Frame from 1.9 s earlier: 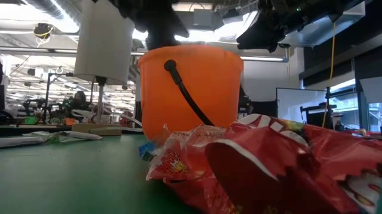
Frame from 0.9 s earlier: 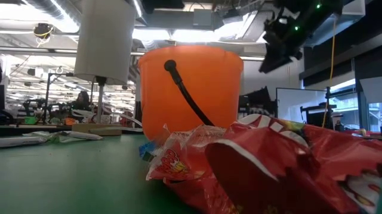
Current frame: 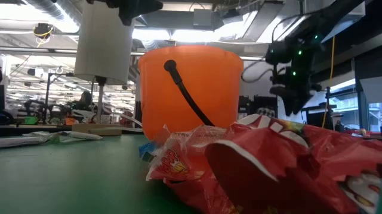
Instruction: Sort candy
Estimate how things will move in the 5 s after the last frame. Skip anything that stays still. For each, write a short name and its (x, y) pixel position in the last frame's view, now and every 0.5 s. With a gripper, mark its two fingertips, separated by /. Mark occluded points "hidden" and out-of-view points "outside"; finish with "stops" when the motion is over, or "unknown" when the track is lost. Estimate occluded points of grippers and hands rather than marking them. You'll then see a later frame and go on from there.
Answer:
robot's right gripper: (287, 116)/(294, 115) (291, 130)/(298, 128) (294, 133)/(298, 132) (300, 133)/(300, 133) (266, 116)/(266, 116) (223, 63)/(223, 63) (199, 61)/(199, 61) (197, 76)/(197, 76) (198, 71)/(203, 74) (259, 64)/(263, 68) (302, 111)/(313, 110)

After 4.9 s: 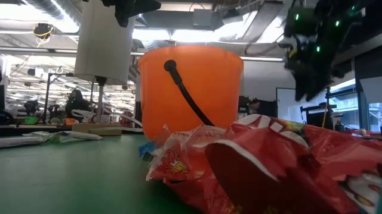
robot's left gripper: (160, 4)/outside (160, 4)/outside (159, 7)/outside (159, 9)/outside (159, 10)/outside (159, 11)/outside (159, 12)/outside (159, 12)/outside (159, 12)/outside (142, 45)/(145, 32) (121, 71)/(127, 61)
robot's right gripper: (297, 102)/(307, 102) (302, 134)/(313, 131) (304, 144)/(311, 142) (296, 137)/(296, 137) (254, 88)/(254, 88) (222, 55)/(222, 55) (205, 52)/(205, 52) (201, 69)/(201, 69) (200, 66)/(203, 72) (208, 27)/(210, 35) (212, 23)/(213, 30)

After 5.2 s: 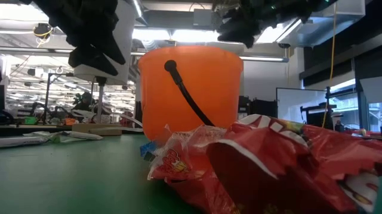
white and green wrapper: (76, 136) (76, 136) (76, 136) (76, 136) (76, 136) (80, 135) (78, 73) (35, 17) hidden hidden hidden
robot's left gripper: (118, 74)/(124, 64) (120, 91)/(128, 85) (85, 116)/(96, 112) (78, 135)/(89, 134) (73, 145)/(83, 146) (81, 141)/(85, 141) (97, 82)/(100, 79) outside outside outside outside
robot's right gripper: (217, 32)/(218, 39) (225, 30)/(226, 37) (226, 33)/(227, 40) (227, 34)/(227, 41) (227, 34)/(227, 41) (227, 34)/(227, 41) (227, 34)/(227, 41) (227, 34)/(228, 42) stops

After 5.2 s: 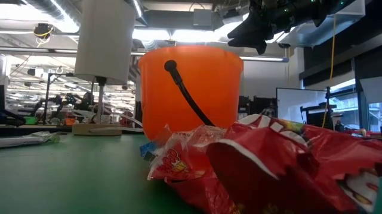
long white wrapper: (19, 141) (19, 141) (19, 141) (19, 141) (19, 141) (20, 141) (42, 117) (68, 45) hidden hidden hidden
robot's left gripper: outside (2, 36)/(10, 25) (19, 119)/(33, 112) (17, 139)/(33, 133) (8, 155)/(26, 152) (19, 151)/(28, 149) (51, 129)/(57, 125) (83, 65)/(88, 60) outside outside outside

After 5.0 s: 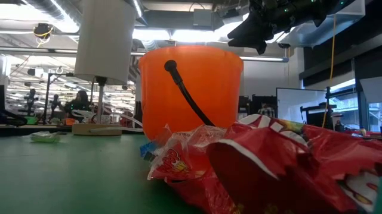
green candy in clear wrapper: (45, 137) (45, 137) (45, 137) (45, 137) (47, 135) (56, 129) (64, 122) (84, 107) (144, 61) (187, 24) (193, 13)
robot's left gripper: outside outside (24, 20)/(26, 12) (54, 86)/(55, 84) (43, 126)/(50, 128) (38, 142)/(53, 143) (43, 142)/(50, 143) (84, 112)/(85, 112) (154, 55)/(155, 54) (191, 17)/(192, 16) (194, 13)/(195, 11)
robot's right gripper: (228, 37)/(229, 44) (228, 37)/(229, 44) (228, 37)/(229, 44) (228, 37)/(229, 45) (228, 38)/(229, 45) (228, 38)/(229, 45) (228, 38)/(229, 45) (228, 37)/(229, 45) (228, 37)/(229, 44) (215, 20)/(214, 30) (202, 9)/(199, 21)

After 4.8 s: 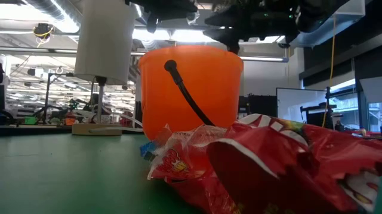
green candy in clear wrapper: (192, 14) (193, 12) (201, 8) (201, 8) (198, 11) hidden hidden hidden hidden hidden hidden
robot's left gripper: (194, 13)/(195, 11) (195, 10)/(195, 8) (203, 8)/(204, 6) (202, 11)/(204, 7) (190, 10)/outside (168, 11)/(174, 1) (169, 14)/(175, 4) (167, 16)/(173, 7) (164, 21)/(170, 13) (161, 23)/(167, 15) (161, 23)/(167, 15)
robot's right gripper: (205, 20)/(204, 31) (199, 9)/(197, 20) (199, 10)/(197, 21) (198, 15)/(198, 16) (198, 22)/(198, 23) (203, 59)/(203, 59) (193, 90)/(193, 91) (191, 90)/(194, 93) (213, 60)/(214, 65) (267, 67)/(268, 73) (332, 117)/(333, 119)

